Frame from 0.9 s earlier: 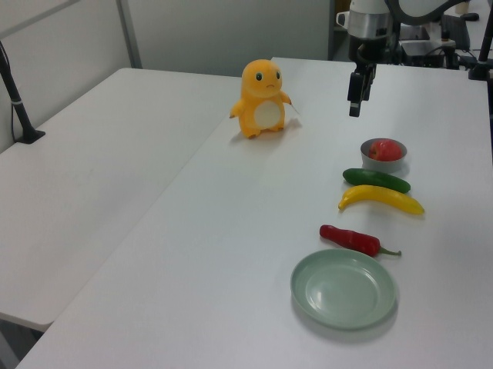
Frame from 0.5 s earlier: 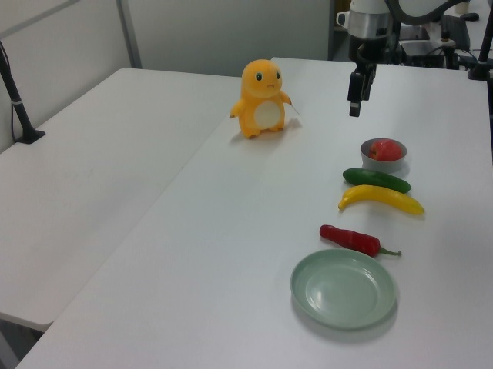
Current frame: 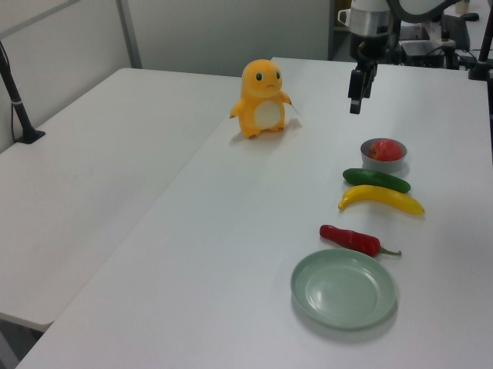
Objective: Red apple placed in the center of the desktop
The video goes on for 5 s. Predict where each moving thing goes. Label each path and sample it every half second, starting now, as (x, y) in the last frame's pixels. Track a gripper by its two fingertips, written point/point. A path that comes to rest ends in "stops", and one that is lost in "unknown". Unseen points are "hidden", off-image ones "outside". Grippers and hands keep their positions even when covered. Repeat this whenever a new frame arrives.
red apple: (385, 153) (385, 153) (385, 153) (385, 153) (385, 153) (387, 155) (386, 152) (381, 133) (356, 127) (327, 135) (303, 172)
gripper: (366, 99)/(356, 113) (380, 88)/(369, 102) (388, 102)/(390, 118) (387, 121)/(396, 137) (384, 137)/(394, 154) (386, 146)/(393, 157) (385, 144)/(392, 155) (382, 123)/(389, 135) (363, 111)/(369, 124) (333, 125)/(329, 136) (312, 161)/(303, 172)

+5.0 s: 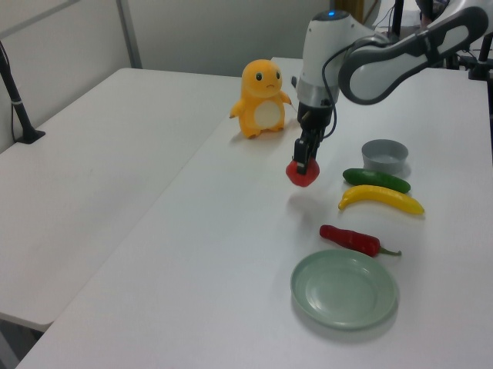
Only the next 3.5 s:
red apple: (303, 171) (295, 183) (295, 184) (296, 182) (286, 177) (279, 184) (275, 185) (274, 183)
gripper: (312, 160)/(303, 172) (304, 174)/(294, 185) (304, 175)/(294, 187) (305, 172)/(295, 184) (310, 169)/(296, 186) (311, 165)/(297, 182) (335, 120)/(321, 138) (356, 92)/(338, 104)

